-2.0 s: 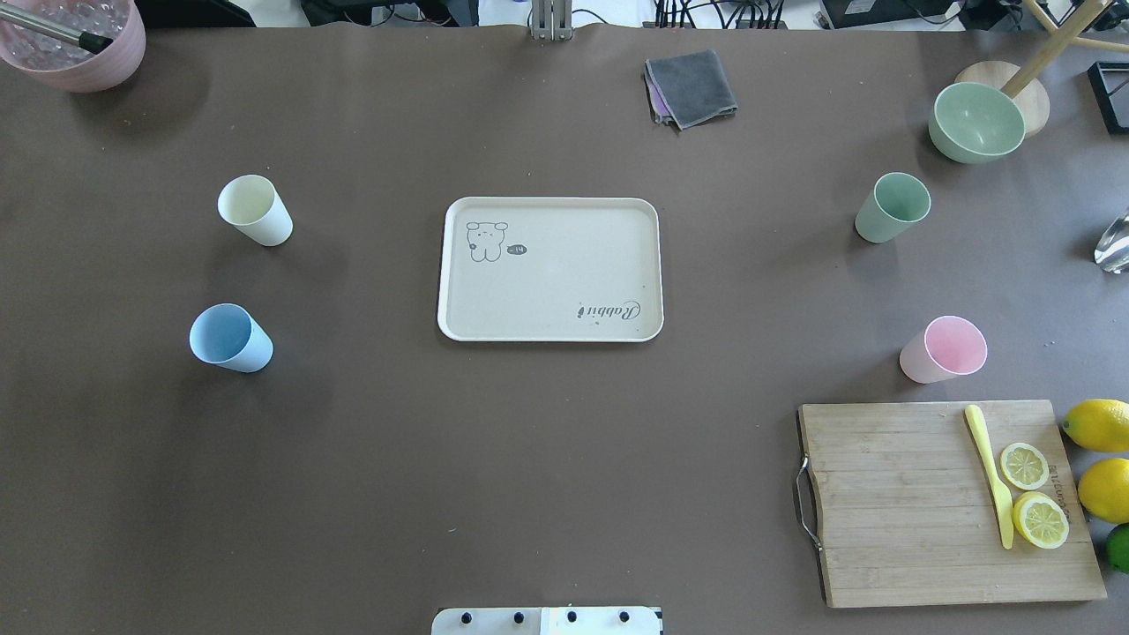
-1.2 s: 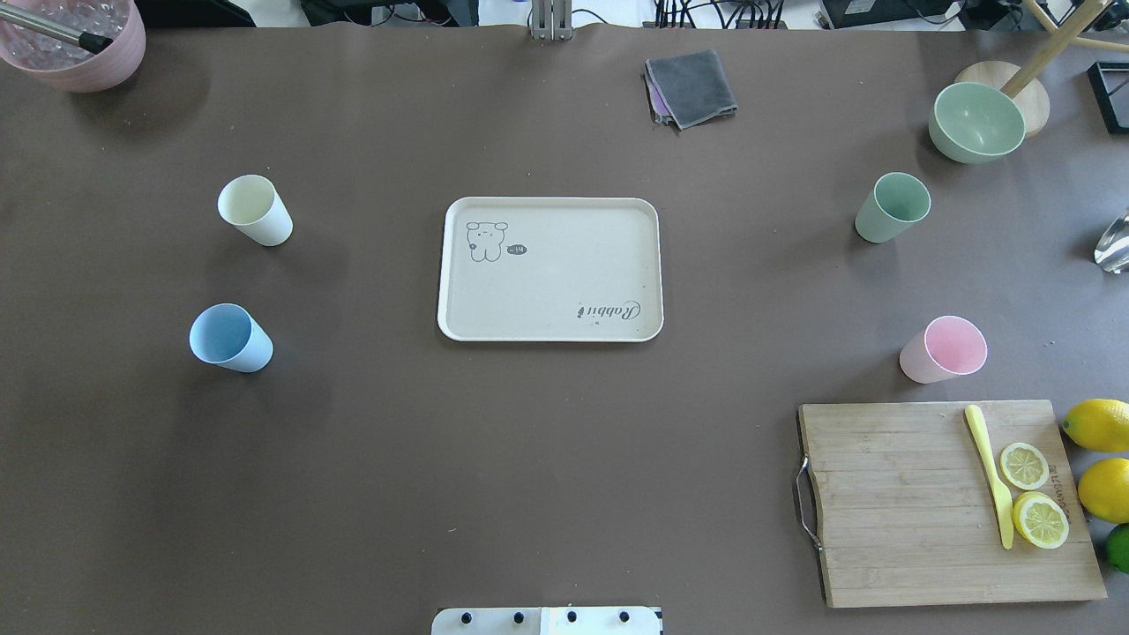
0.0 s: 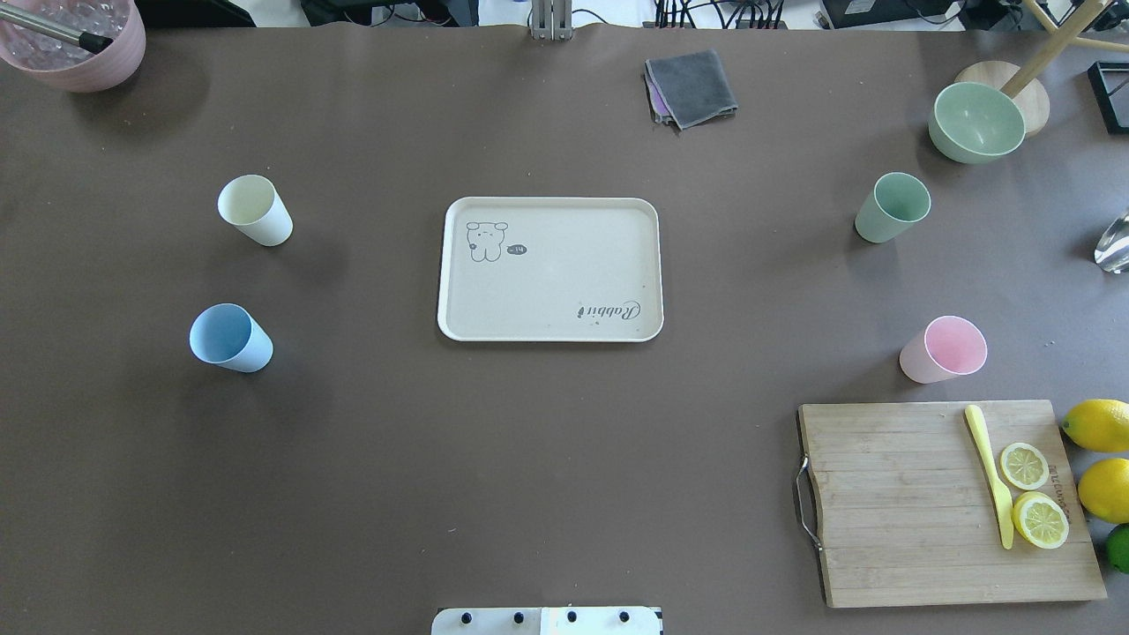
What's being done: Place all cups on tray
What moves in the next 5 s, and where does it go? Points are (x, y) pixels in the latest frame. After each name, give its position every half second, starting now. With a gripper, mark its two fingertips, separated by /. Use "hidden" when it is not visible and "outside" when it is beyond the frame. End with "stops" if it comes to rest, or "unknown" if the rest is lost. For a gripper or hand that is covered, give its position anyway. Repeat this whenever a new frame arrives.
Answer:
cream cup: (256, 210) (256, 210) (256, 210) (256, 210) (256, 210) (256, 210) (259, 210) (325, 203) (413, 198) (454, 209) (474, 213)
robot's left gripper: outside outside outside/(6, 140) (116, 150)/(173, 159) (191, 173)/(243, 183) (213, 189)/(252, 198) (232, 195)/(248, 198) (291, 178)/(292, 178) (412, 195)/(414, 195) (446, 203)/(447, 203) (439, 204)/(463, 204)
robot's right gripper: outside outside (1110, 174)/outside (989, 170)/(1055, 176) (955, 177)/(1022, 186) stops

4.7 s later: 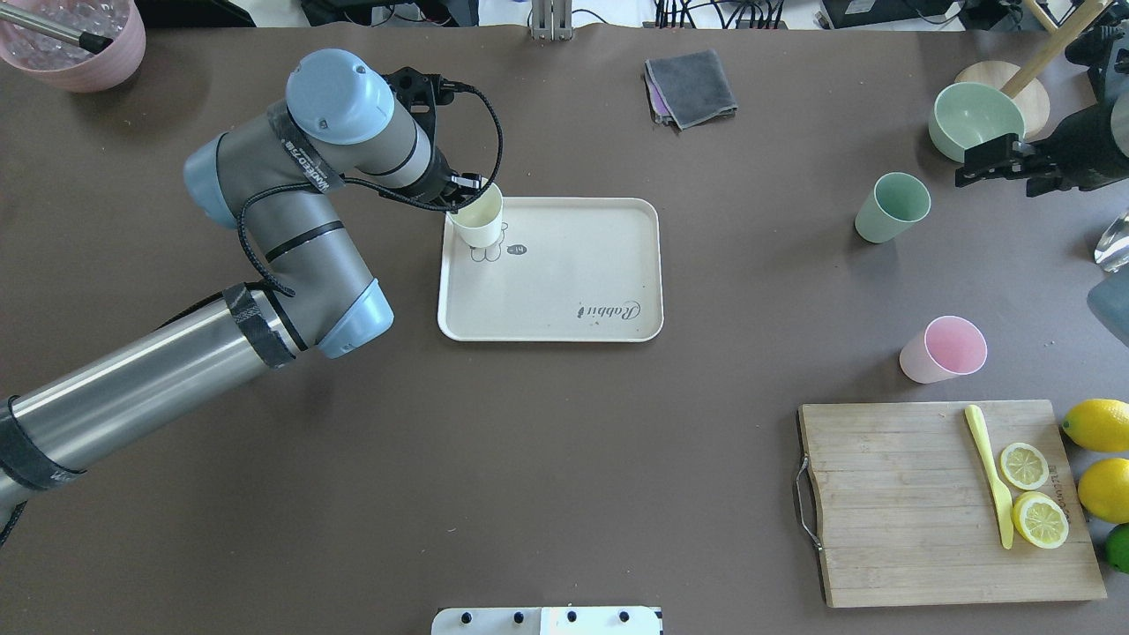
green cup: (893, 206) (893, 206) (893, 206) (893, 206) (891, 206) (859, 187) (802, 167) (678, 201) (633, 221) (635, 229) (635, 231)
robot's left gripper: (447, 204)/(450, 204) (426, 193)/(476, 194) (358, 166)/(421, 170) (344, 167)/(407, 172) (343, 166)/(406, 171) (343, 167)/(406, 172) (344, 168)/(407, 173) (344, 170)/(407, 175) (345, 171)/(408, 176) (337, 174)/(399, 179) (253, 222)/(316, 231)
robot's right gripper: (957, 181)/(1024, 189) (955, 180)/(1022, 188) (919, 167)/(984, 173) (898, 192)/(956, 194) (904, 206)/(934, 206) (893, 189)/(894, 189) (777, 174)/(779, 174) (668, 205)/(669, 206) (654, 228)/(657, 229) (632, 202)/(681, 215) (691, 169)/(757, 184)

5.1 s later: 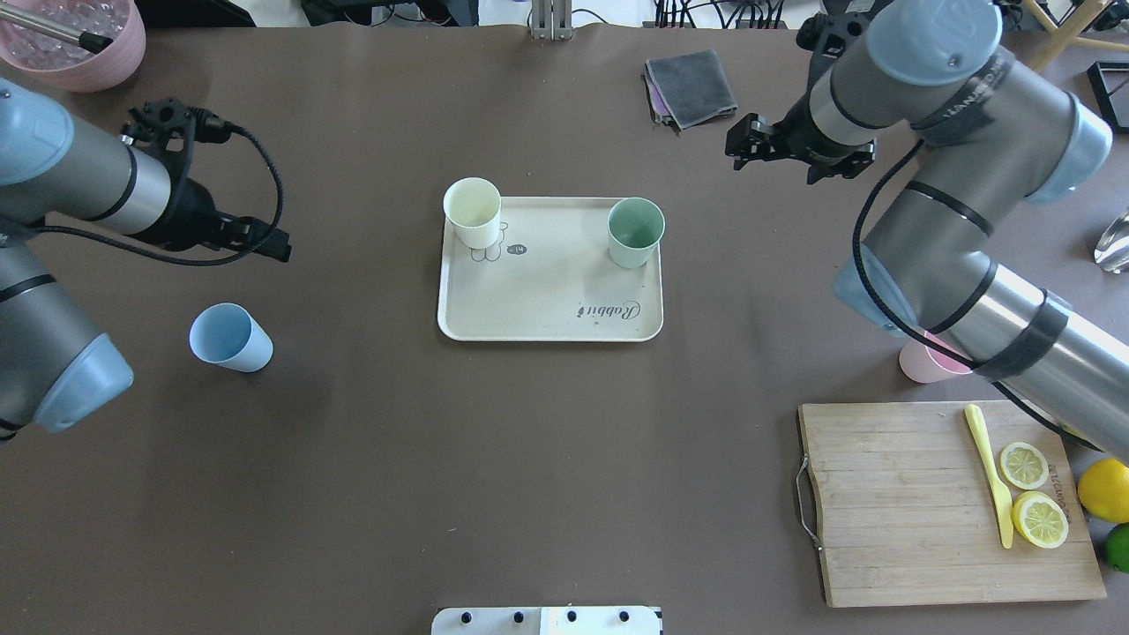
blue cup: (231, 337) (231, 337) (233, 336) (250, 331) (321, 293) (385, 283) (446, 287) (476, 289) stops
robot's left gripper: (219, 242)/(283, 253) (146, 291)/(208, 310) (169, 320)/(213, 335) (225, 320)/(227, 321) (336, 263)/(337, 264) (424, 264)/(426, 265) (453, 271)/(465, 273) (393, 205)/(456, 214) (296, 170)/(360, 181) stops
robot's right gripper: (727, 166)/(793, 179) (816, 178)/(885, 186) (842, 180)/(911, 187) (852, 187)/(922, 194) (864, 196)/(934, 203) (866, 199)/(936, 206) (867, 200)/(937, 207) (894, 214)/(964, 219) (983, 292)/(1050, 294) (977, 340)/(1043, 338) (952, 349)/(1010, 347)

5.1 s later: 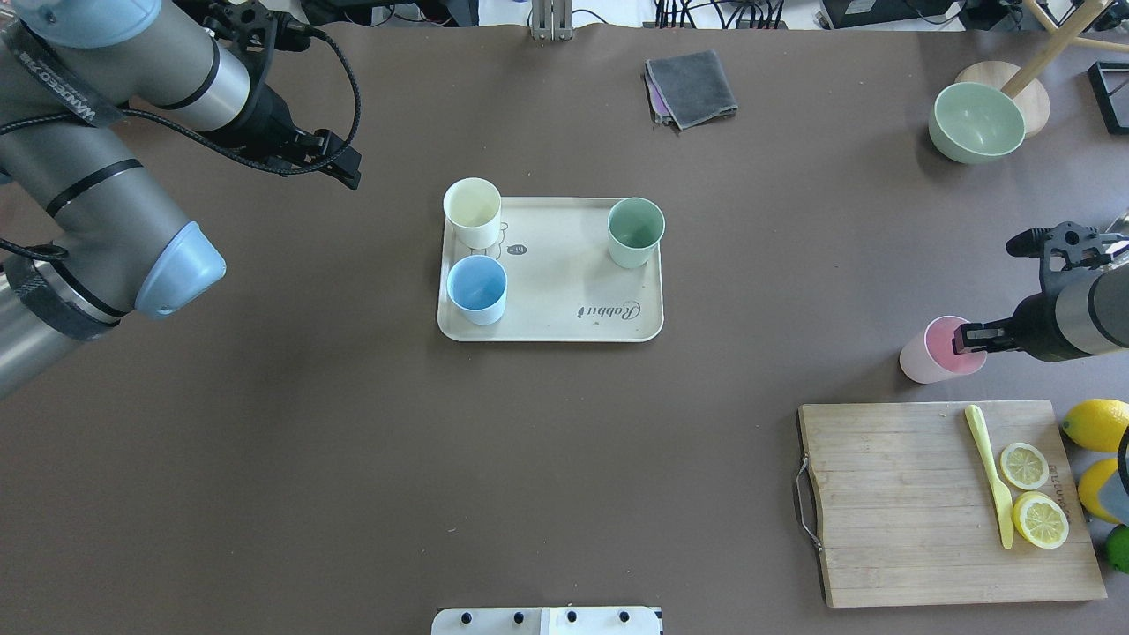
pink cup: (944, 349) (914, 333) (775, 269) (702, 261) (628, 268) (625, 272) stops
robot's left gripper: (288, 168)/(352, 180) (288, 171)/(352, 183) (289, 173)/(352, 185) (290, 173)/(353, 185) (292, 175)/(354, 187) (294, 176)/(357, 188) (268, 159)/(331, 173) (112, 81)/(184, 108) outside outside outside
robot's right gripper: (953, 348)/(987, 347) (906, 313)/(908, 314) (797, 263)/(799, 263) (704, 271)/(706, 271) (650, 272)/(653, 273) (625, 252)/(664, 262) (710, 178)/(780, 189) (955, 107)/(1030, 103) outside outside outside

